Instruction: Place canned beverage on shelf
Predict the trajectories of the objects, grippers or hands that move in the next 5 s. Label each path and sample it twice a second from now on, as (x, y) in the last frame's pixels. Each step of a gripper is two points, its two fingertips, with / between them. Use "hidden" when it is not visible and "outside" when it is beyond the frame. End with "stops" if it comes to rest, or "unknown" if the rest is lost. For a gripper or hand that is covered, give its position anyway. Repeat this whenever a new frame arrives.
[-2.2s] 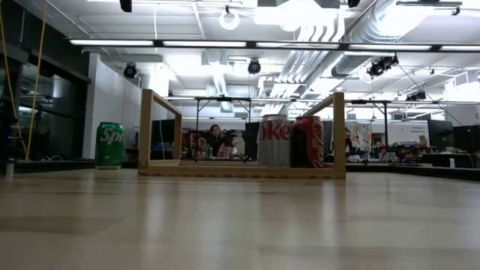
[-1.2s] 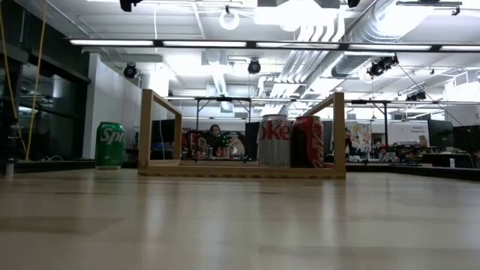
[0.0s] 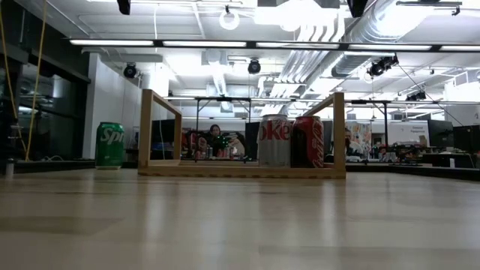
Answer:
silver Diet Coke can: hidden hidden hidden hidden hidden hidden (383, 4) (265, 8) (251, 13) (239, 18) (252, 35)
robot's left gripper: outside outside (161, 22)/(161, 22) (159, 26)/(159, 26) (158, 29)/(158, 29) (159, 29)/(159, 29) (167, 2)/outside outside (222, 15)/outside (228, 29)/(231, 4) (215, 29)/(215, 8)
robot's right gripper: outside outside outside outside outside outside outside outside/(280, 9) outside/(260, 16) (252, 9)/(245, 22) (262, 29)/(257, 38)

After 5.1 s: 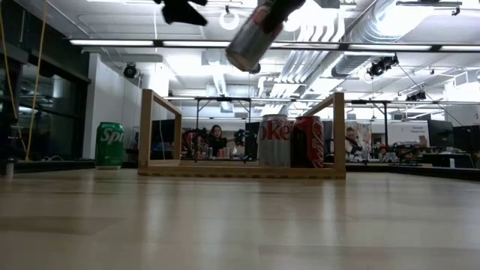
silver Diet Coke can: (254, 39) (260, 76) (266, 109) (268, 123) (270, 132) (271, 132) (269, 133) (268, 135) (267, 138) stops
robot's left gripper: (206, 25)/(206, 6) outside outside outside stops
robot's right gripper: (267, 34)/(262, 41) (261, 74)/(273, 77) (263, 100)/(277, 104) (266, 120)/(281, 120) (266, 125)/(280, 126) (268, 126)/(283, 126) (265, 126)/(280, 126) (260, 124)/(276, 125) (261, 125)/(276, 126) (262, 133)/(278, 134) (264, 134)/(279, 135)

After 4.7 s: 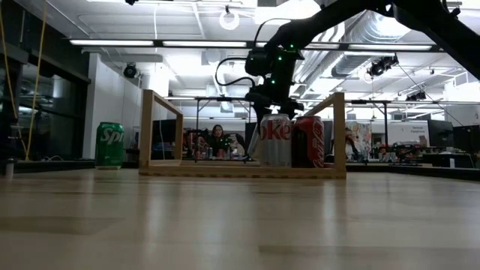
silver Diet Coke can: (267, 140) (269, 140) (271, 140) (269, 142) (258, 149) (245, 156) (242, 156) (226, 155) (217, 155) (219, 155) (223, 155)
robot's left gripper: (174, 0)/outside (174, 0)/outside (174, 0)/outside (174, 0)/outside (174, 0)/outside (174, 0)/outside (174, 0)/outside (203, 49)/(219, 35) (215, 123)/(234, 119) (208, 153)/(227, 153) (208, 162)/(228, 162)
robot's right gripper: (263, 134)/(279, 134) (266, 135)/(281, 135) (268, 135)/(283, 135) (268, 135)/(283, 135) (267, 136)/(286, 136) (266, 135)/(285, 135) (251, 113)/(269, 116) (256, 74)/(272, 83) (266, 47)/(282, 58) (263, 44)/(279, 56) (262, 43)/(278, 56)

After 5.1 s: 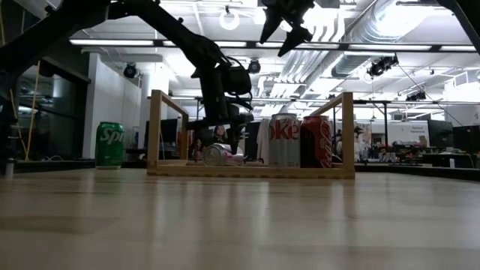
silver Diet Coke can: (223, 155) (227, 155) (226, 148) (221, 105) (212, 48) hidden hidden hidden hidden hidden hidden
robot's left gripper: (208, 162)/(228, 162) (212, 164)/(232, 161) (212, 155)/(228, 153) (214, 99)/(227, 93) (203, 45)/(214, 32) (191, 23)/(191, 1) (189, 12)/outside (189, 2)/outside outside outside outside
robot's right gripper: (261, 43)/(277, 55) (260, 42)/(276, 55) (260, 42)/(276, 55) (257, 40)/(271, 52) (260, 32)/(268, 49) (213, 16)/(222, 37) outside outside outside outside outside

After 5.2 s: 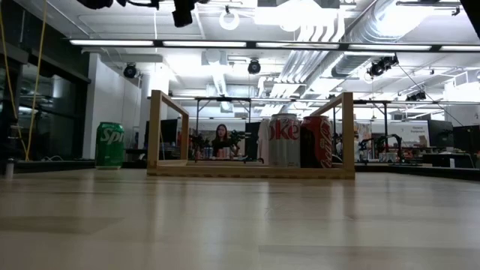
silver Diet Coke can: hidden hidden hidden hidden hidden (243, 10) (279, 59) (278, 94) (271, 82) (270, 74) (271, 74)
robot's left gripper: outside outside outside outside outside outside (188, 15)/outside (194, 37)/(205, 16) (217, 61)/(225, 65) (239, 69)/(239, 69) (251, 90)/(251, 90)
robot's right gripper: outside outside outside outside outside outside (270, 55)/(286, 63) (270, 92)/(286, 97) (266, 64)/(277, 75) stops

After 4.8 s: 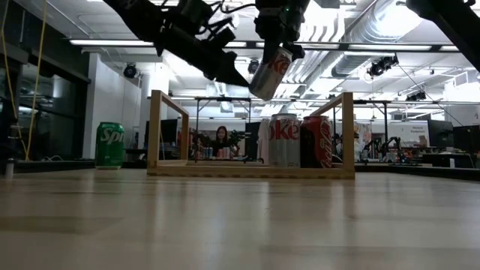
silver Diet Coke can: (271, 74) (273, 74) (276, 87) (279, 102) (280, 122) (281, 133) (281, 137) (281, 138) (280, 138) (279, 140) (280, 143)
robot's left gripper: (248, 86)/(248, 86) (252, 90)/(252, 90) (249, 90)/(249, 90) (240, 49)/(240, 49) (239, 33)/(239, 33) (241, 30)/(241, 30) (240, 31)/(240, 31) (239, 35)/(239, 35) stops
robot's right gripper: (264, 61)/(275, 73) (264, 60)/(275, 73) (265, 66)/(278, 75) (269, 94)/(285, 99) (268, 116)/(283, 119) (269, 126)/(281, 129) (275, 127)/(277, 129) stops

